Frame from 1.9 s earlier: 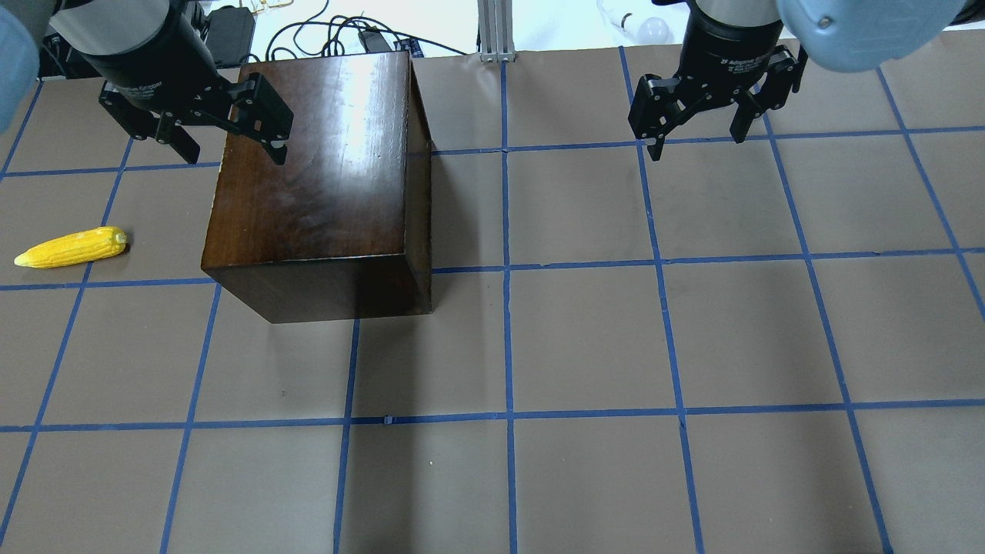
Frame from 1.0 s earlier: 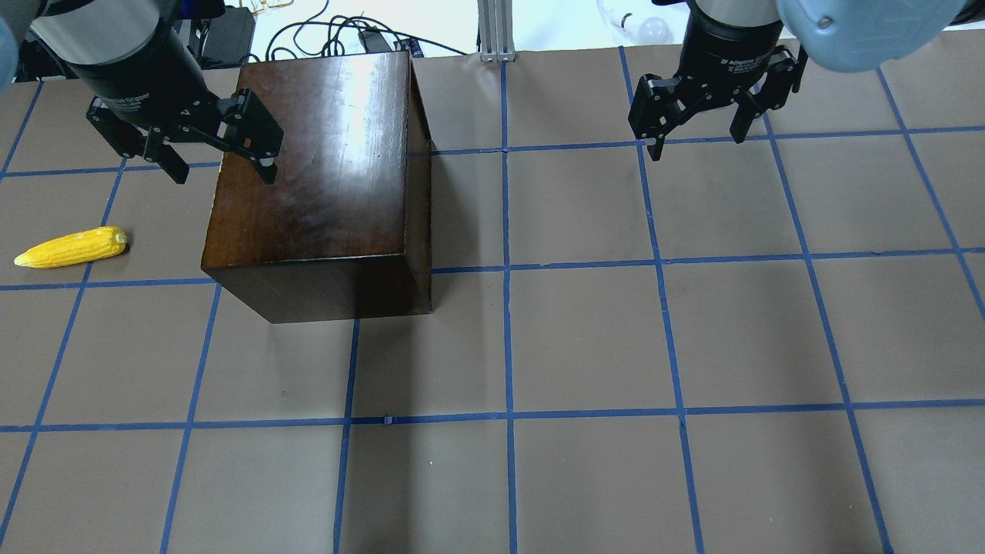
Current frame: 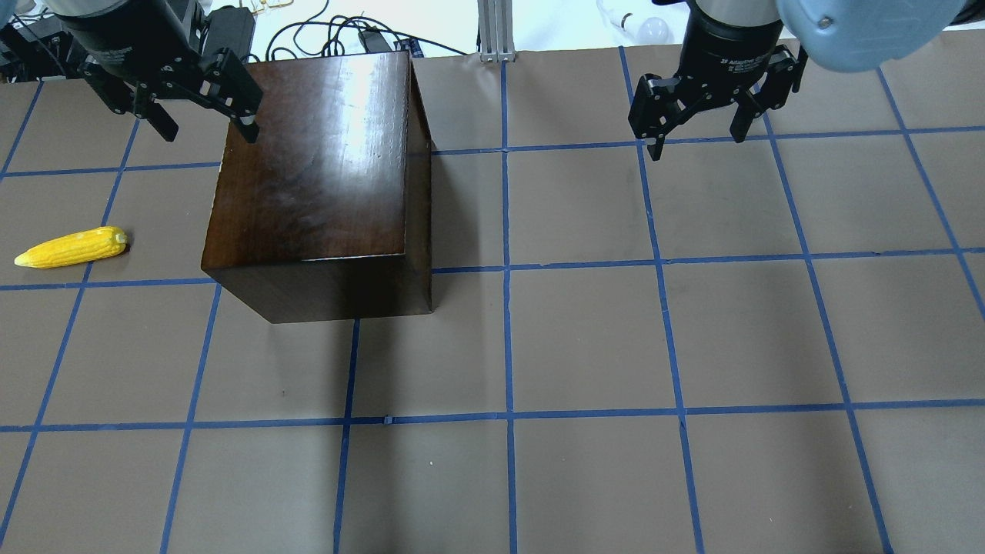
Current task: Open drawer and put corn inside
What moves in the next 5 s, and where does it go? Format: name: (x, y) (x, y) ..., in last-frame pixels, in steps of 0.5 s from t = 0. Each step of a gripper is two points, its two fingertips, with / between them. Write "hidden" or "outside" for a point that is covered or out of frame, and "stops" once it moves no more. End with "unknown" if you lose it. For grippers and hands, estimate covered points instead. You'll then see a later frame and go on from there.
wooden drawer: hidden hidden hidden hidden hidden hidden hidden hidden hidden (274, 184) (254, 185)
robot's left gripper: (181, 139)/(257, 139) (123, 124)/(186, 117) (116, 152)/(165, 142) (153, 176)/(193, 167) (177, 187)/(215, 176) (187, 192)/(223, 180) (192, 198)/(227, 186) (197, 204)/(232, 191) (194, 204)/(229, 190) (181, 203)/(217, 190) (159, 203)/(197, 191)

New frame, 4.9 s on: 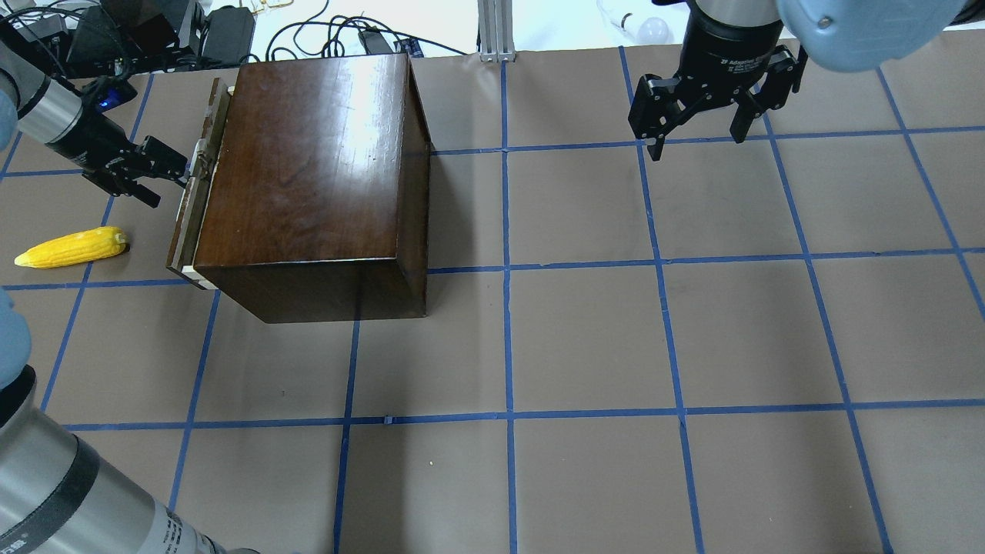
wooden drawer: (257, 185) (238, 186) (220, 188) (206, 189) stops
robot's left gripper: (162, 203)/(199, 191) (141, 204)/(179, 192) (122, 207)/(162, 194) (105, 210)/(144, 196) (95, 210)/(135, 196) (63, 203)/(106, 193) (30, 207)/(74, 213) (35, 209)/(65, 232) (55, 208)/(64, 245) (70, 211)/(63, 253) (82, 233)/(70, 275)

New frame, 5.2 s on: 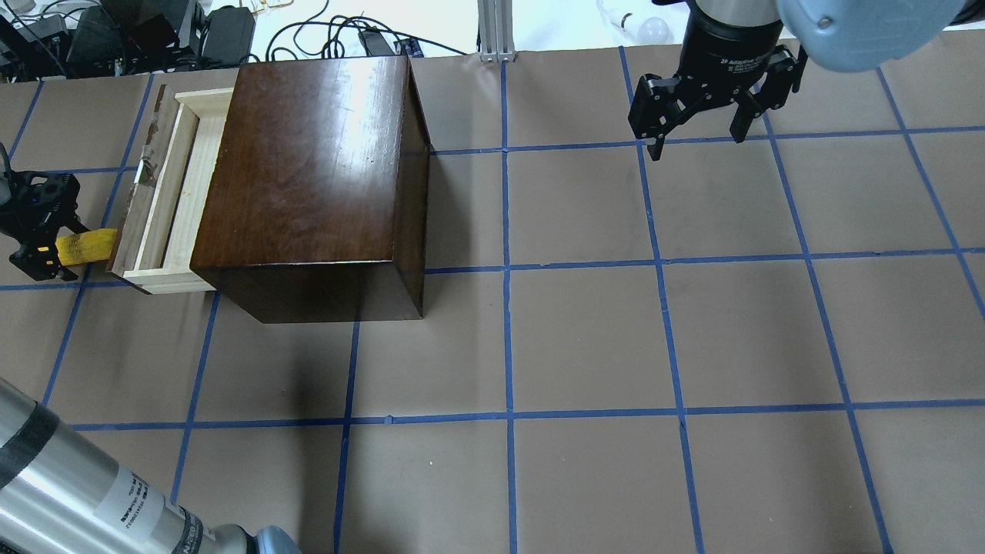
yellow corn cob: (72, 248) (72, 245) (70, 243) (60, 229) (41, 187) (40, 162) (72, 156) (123, 157) (169, 160) (168, 173) (166, 187)
robot's left gripper: (84, 236)/(71, 278) (89, 236)/(79, 269) (84, 239)/(79, 254) (75, 233)/(72, 246) (40, 191)/(39, 205) (48, 155)/(54, 167) (98, 137)/(112, 143) (149, 137)/(166, 136) (178, 165)/(194, 163) (175, 177)/(190, 176) (162, 178)/(189, 177)

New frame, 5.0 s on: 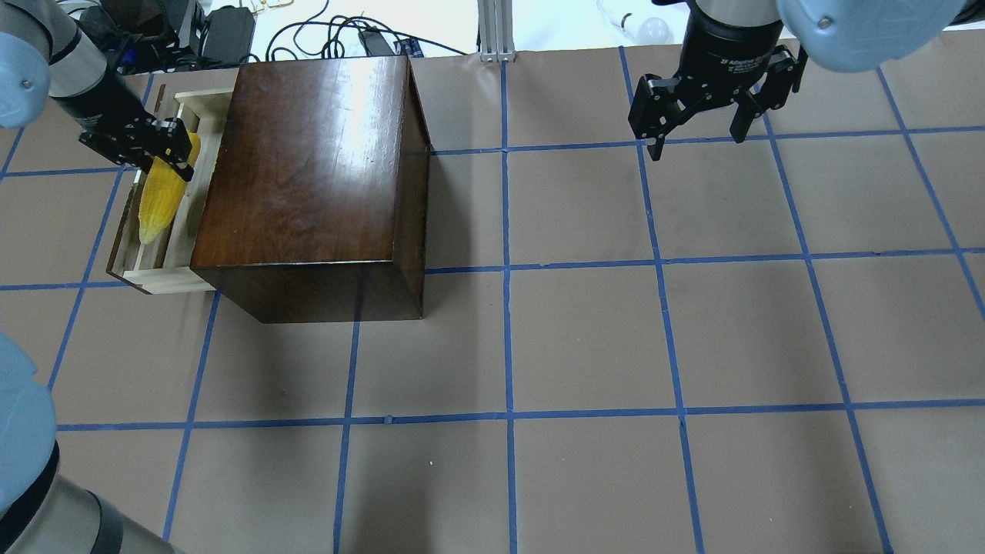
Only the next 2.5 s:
yellow corn cob: (166, 188) (186, 200) stops
robot's left gripper: (160, 178)/(190, 176) (130, 166)/(183, 163) (108, 151)/(171, 148) (177, 133)/(252, 138) (215, 160)/(292, 169) (218, 168)/(294, 176)

